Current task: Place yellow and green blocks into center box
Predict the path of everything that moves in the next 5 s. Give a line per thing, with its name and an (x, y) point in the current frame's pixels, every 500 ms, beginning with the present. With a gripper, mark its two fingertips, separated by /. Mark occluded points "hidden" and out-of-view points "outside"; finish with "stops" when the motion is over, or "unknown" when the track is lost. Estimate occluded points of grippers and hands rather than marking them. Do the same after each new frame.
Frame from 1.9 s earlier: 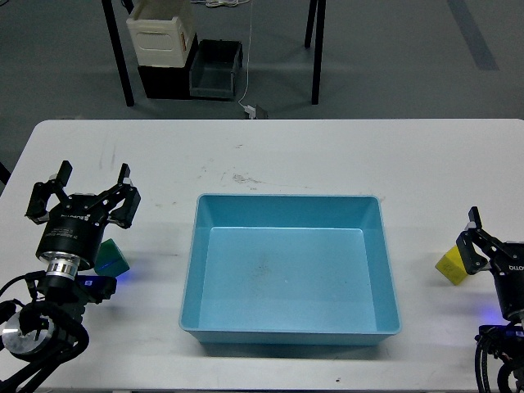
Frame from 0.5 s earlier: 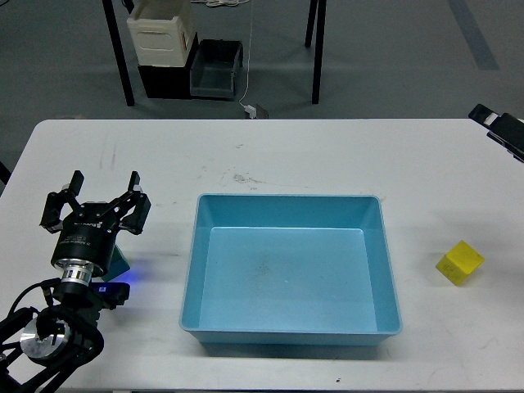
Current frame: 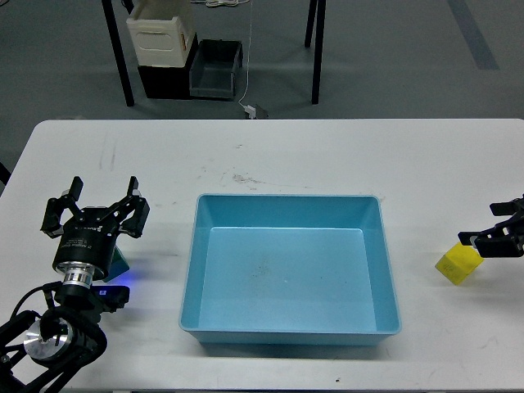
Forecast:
yellow block: (460, 263) (460, 263) (460, 263) (462, 261) (463, 160) (381, 180) (303, 233) (300, 279) stops
left gripper: (78, 179)/(133, 179) (77, 180)/(133, 179) (78, 182)/(134, 181) (79, 182)/(134, 181) (76, 180)/(131, 179) (71, 177)/(127, 175) (66, 174)/(123, 172) (39, 162)/(99, 161) (1, 133)/(38, 129) (32, 100)/(63, 97) (65, 66)/(89, 65)
right gripper: (460, 237)/(492, 209) (460, 265)/(489, 232) (452, 270)/(479, 238) (451, 269)/(473, 245) (450, 170)/(474, 148) (372, 194)/(390, 166) (298, 250)/(309, 216) (277, 298)/(286, 250) (200, 181)/(227, 144) (292, 162)/(322, 124) (387, 144)/(419, 106)

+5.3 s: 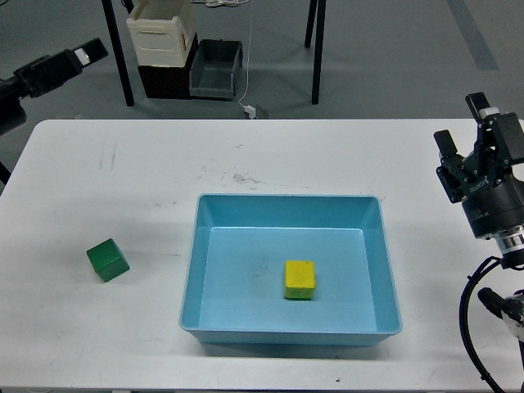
green block: (108, 260) (108, 260) (108, 260) (108, 260) (108, 260) (105, 256) (98, 247) (145, 141) (242, 181) (272, 240) (265, 255)
left gripper: (84, 47)/(104, 47) (111, 140)/(137, 164) (116, 207)/(136, 246) (112, 226)/(130, 265) (109, 234)/(124, 269) (104, 237)/(118, 267) (94, 233)/(111, 258) (138, 126)/(159, 153) (238, 165)/(253, 196) (272, 224)/(280, 256) (280, 228)/(292, 267)
right gripper: (440, 133)/(473, 96) (456, 154)/(490, 118) (459, 167)/(492, 132) (461, 171)/(493, 137) (461, 173)/(493, 139) (462, 175)/(494, 141) (462, 176)/(494, 142) (463, 181)/(494, 147) stops

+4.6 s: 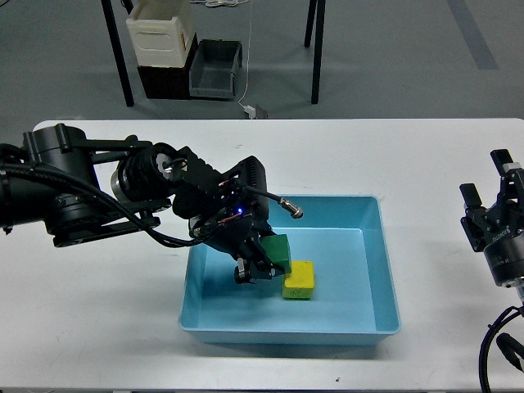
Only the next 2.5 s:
green block: (273, 255) (262, 256) (257, 256) stops
left gripper: (274, 238)/(282, 270) (282, 224)/(296, 266) (278, 94)/(290, 143) (164, 38)/(207, 78) (86, 92)/(150, 113) (80, 150)/(140, 152)
right gripper: (467, 185)/(499, 151) (464, 180)/(497, 147) (462, 140)/(511, 103) (456, 136)/(522, 103) (456, 165)/(522, 144) (460, 190)/(522, 182)

